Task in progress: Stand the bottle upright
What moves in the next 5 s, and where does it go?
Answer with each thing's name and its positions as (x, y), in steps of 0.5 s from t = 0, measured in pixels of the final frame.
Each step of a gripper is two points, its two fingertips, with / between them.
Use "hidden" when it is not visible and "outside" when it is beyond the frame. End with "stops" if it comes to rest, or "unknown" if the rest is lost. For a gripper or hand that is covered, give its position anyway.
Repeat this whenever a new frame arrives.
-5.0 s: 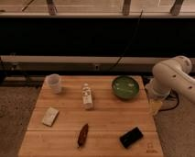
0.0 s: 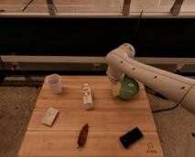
robot's right gripper: (115, 95)/(108, 77) (111, 94)/(104, 77) (108, 94)/(102, 76) (105, 95)/(99, 77) (103, 95)/(97, 77) (101, 95)/(95, 78) (99, 96)/(94, 79) (98, 96)/(93, 79) (98, 97)/(93, 80) stops

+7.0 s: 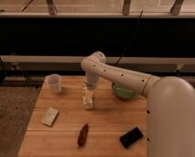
robot's right gripper: (88, 102)/(94, 87) (84, 102)/(93, 87) (78, 103)/(88, 89) (80, 105)/(91, 92) (79, 106)/(91, 94) (81, 107)/(93, 95) (85, 107)/(97, 96) (90, 105)/(102, 93) (91, 101)/(101, 89) (88, 98)/(97, 85) (82, 97)/(89, 84)

